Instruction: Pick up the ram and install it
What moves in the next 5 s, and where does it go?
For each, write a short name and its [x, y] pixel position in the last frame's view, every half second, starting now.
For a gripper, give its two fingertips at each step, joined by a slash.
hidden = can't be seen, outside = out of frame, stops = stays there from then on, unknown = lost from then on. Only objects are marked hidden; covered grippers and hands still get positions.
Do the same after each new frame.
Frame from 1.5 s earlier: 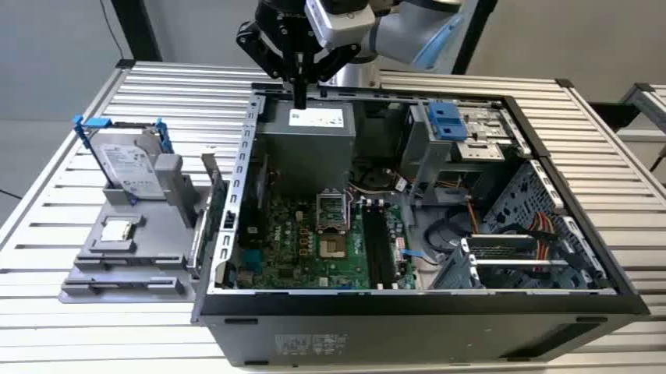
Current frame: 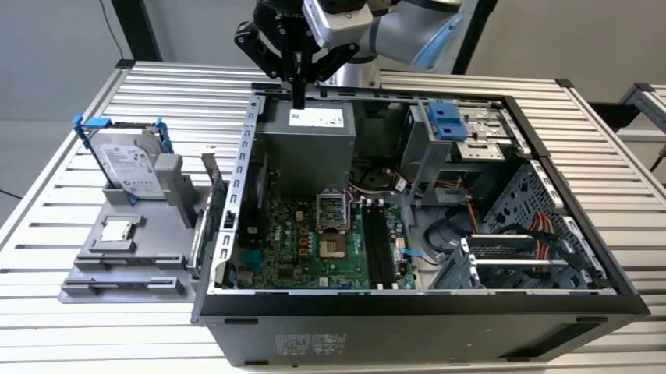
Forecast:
gripper: [299, 104]/[299, 104] [294, 104]/[294, 104] [291, 103]/[291, 103] [287, 103]/[287, 103] [283, 102]/[283, 102] [279, 102]/[279, 102] [275, 102]/[275, 102] [270, 101]/[270, 101] [265, 101]/[265, 101] [260, 100]/[260, 100] [254, 100]/[254, 100]

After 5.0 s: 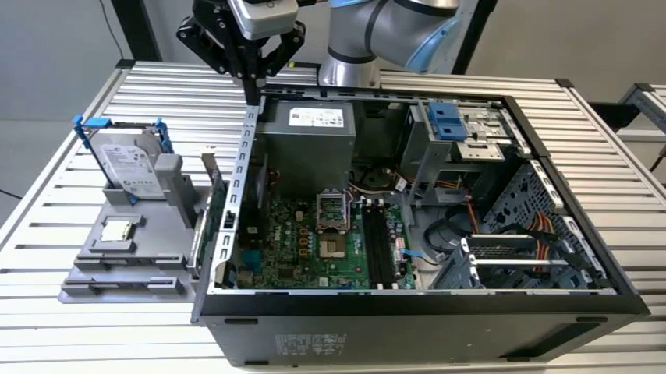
gripper: [254, 100]/[254, 100] [249, 99]/[249, 99] [244, 98]/[244, 98] [239, 98]/[239, 98] [235, 98]/[235, 98] [229, 97]/[229, 97] [224, 97]/[224, 97] [218, 96]/[218, 96] [212, 96]/[212, 96] [207, 95]/[207, 95] [201, 95]/[201, 95]

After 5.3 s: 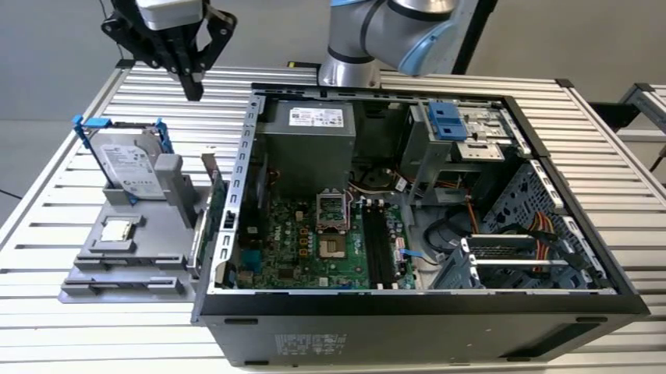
gripper: [197, 95]/[197, 95] [190, 94]/[190, 94] [184, 93]/[184, 93] [177, 93]/[177, 93] [170, 92]/[170, 92] [164, 92]/[164, 92] [159, 92]/[159, 92] [154, 91]/[154, 91] [154, 91]/[154, 91] [153, 91]/[153, 91] [145, 91]/[145, 91]

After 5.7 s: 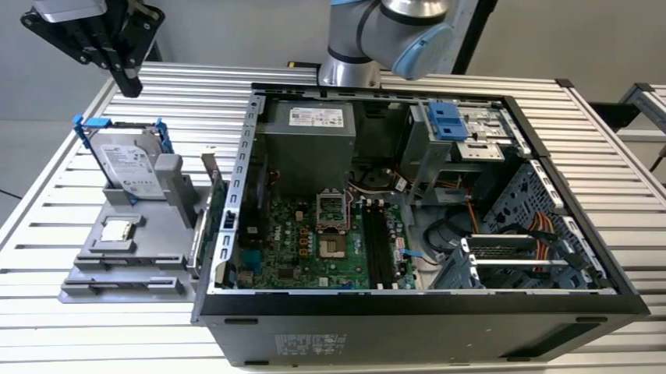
gripper: [136, 91]/[136, 91] [129, 91]/[129, 91] [124, 91]/[124, 91] [123, 91]/[123, 91] [123, 92]/[123, 92] [121, 94]/[121, 94] [120, 96]/[120, 96] [119, 97]/[119, 97] [118, 99]/[118, 99] stops

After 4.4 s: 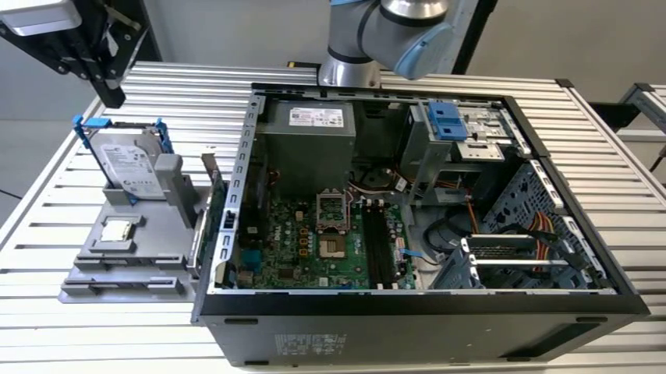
gripper: [117, 101]/[117, 101] [116, 103]/[116, 103] [115, 105]/[115, 105] [114, 106]/[114, 106] [113, 108]/[113, 108] [111, 111]/[111, 111] [107, 112]/[107, 112] [102, 113]/[102, 113] [98, 114]/[98, 114] [94, 116]/[94, 116] [91, 119]/[91, 119]

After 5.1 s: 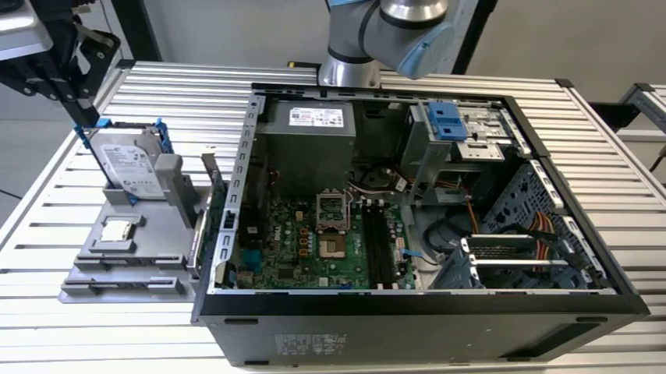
gripper: [91, 120]/[91, 120] [88, 125]/[88, 125] [84, 131]/[84, 131] [82, 135]/[82, 135] [79, 139]/[79, 139] [77, 142]/[77, 142] [73, 146]/[73, 146] [68, 151]/[68, 151] [64, 156]/[64, 156] [61, 161]/[61, 161] [60, 162]/[60, 162]

